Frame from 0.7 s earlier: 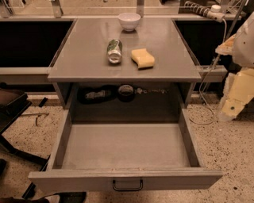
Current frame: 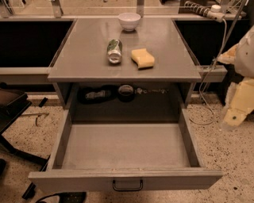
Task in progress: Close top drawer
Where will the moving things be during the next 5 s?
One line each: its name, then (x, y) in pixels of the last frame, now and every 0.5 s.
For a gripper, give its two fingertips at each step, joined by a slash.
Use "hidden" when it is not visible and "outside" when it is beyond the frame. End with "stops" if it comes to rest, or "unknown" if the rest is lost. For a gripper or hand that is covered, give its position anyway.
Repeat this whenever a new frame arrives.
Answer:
robot gripper with yellow fingers: (218, 59)/(225, 128) (214, 89)/(224, 162) (213, 101)/(223, 175) (211, 109)/(222, 185) (206, 132)/(219, 201) (192, 154)/(213, 201) (187, 163)/(209, 201) (185, 166)/(207, 201) (182, 173)/(203, 201) (178, 182)/(198, 201) (175, 184)/(195, 201)

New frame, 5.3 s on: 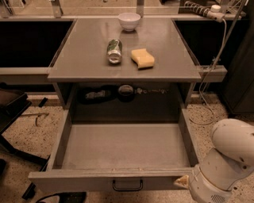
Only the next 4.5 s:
grey drawer with black handle: (126, 136) (126, 133) (126, 130) (126, 127) (126, 123) (125, 114) (125, 105) (125, 103) (125, 100) (125, 91)
robot gripper with yellow fingers: (174, 183)/(194, 201) (174, 180)/(193, 201) (171, 175)/(191, 201) (168, 170)/(188, 201) (164, 164)/(185, 201) (162, 150)/(180, 193) (158, 134)/(175, 176) (158, 131)/(174, 170) (155, 123)/(169, 154) (150, 111)/(162, 142)

